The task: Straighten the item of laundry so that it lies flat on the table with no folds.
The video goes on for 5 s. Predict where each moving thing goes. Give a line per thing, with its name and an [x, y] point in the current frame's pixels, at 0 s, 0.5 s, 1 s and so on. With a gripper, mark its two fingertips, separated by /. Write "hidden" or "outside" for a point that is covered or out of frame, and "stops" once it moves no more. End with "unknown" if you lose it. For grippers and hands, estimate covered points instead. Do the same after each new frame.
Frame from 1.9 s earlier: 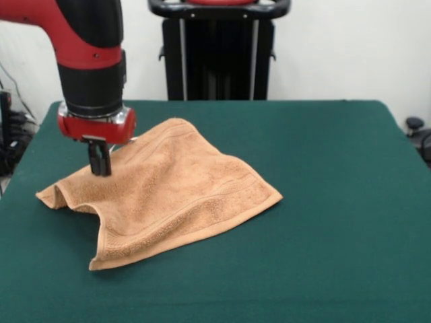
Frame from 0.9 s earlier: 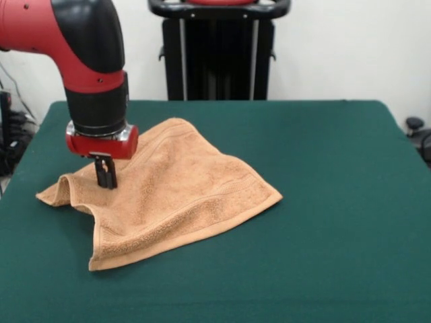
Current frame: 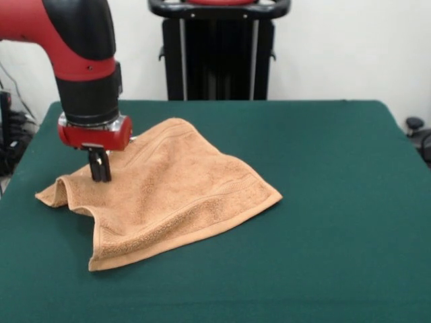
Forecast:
gripper: [105, 180]/[105, 180] [86, 169]/[86, 169] [90, 171]/[90, 171] [91, 170]/[91, 170] [94, 172]/[94, 172] [84, 165]/[84, 165] [70, 150]/[70, 150] [74, 147]/[74, 147] [97, 152]/[97, 152] [106, 161]/[106, 161] [111, 187]/[111, 187]

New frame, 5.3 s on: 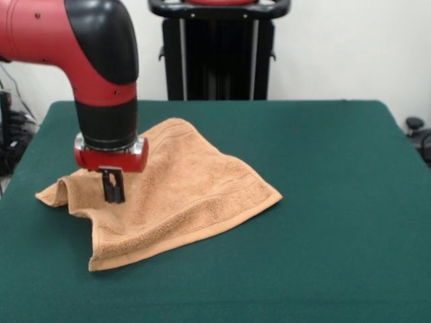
orange towel: [159, 192] [158, 193] [156, 194] [154, 193] [139, 191] [130, 188] stops
gripper: [118, 200]/[118, 200] [116, 205]/[116, 205] [114, 206]/[114, 206] [110, 203]/[110, 203] [90, 189]/[90, 189] [83, 180]/[83, 180] stops

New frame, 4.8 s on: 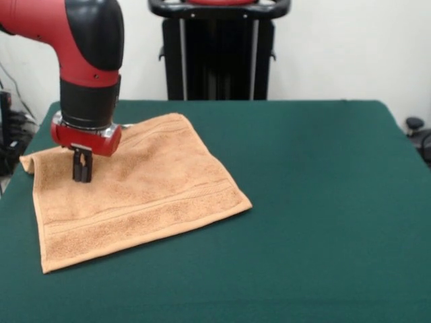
gripper: [85, 181]/[85, 181] [84, 183]/[84, 183] [84, 183]/[84, 183] [84, 180]/[84, 180] [71, 160]/[71, 160] [62, 147]/[62, 147] [71, 150]/[71, 150] [81, 159]/[81, 159] stops

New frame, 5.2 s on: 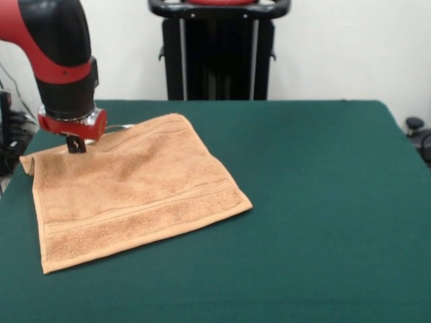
orange towel: [131, 188] [131, 188] [131, 188] [131, 187] [131, 186] [132, 186] [133, 184] [135, 182] stops
gripper: [83, 161]/[83, 161] [82, 154]/[82, 154] [89, 141]/[89, 141] [98, 135]/[98, 135] [97, 135]/[97, 135] [96, 134]/[96, 134] [105, 129]/[105, 129] [122, 119]/[122, 119] [137, 111]/[137, 111] [139, 107]/[139, 107] [135, 106]/[135, 106]

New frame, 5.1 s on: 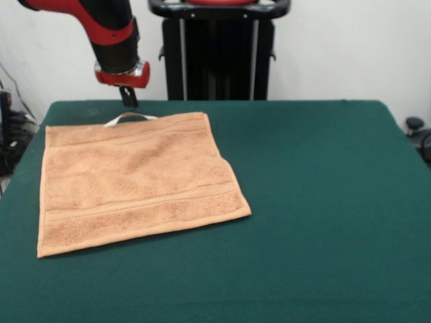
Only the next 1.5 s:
gripper: [135, 106]/[135, 106] [130, 105]/[130, 105] [126, 104]/[126, 104] [107, 99]/[107, 99]

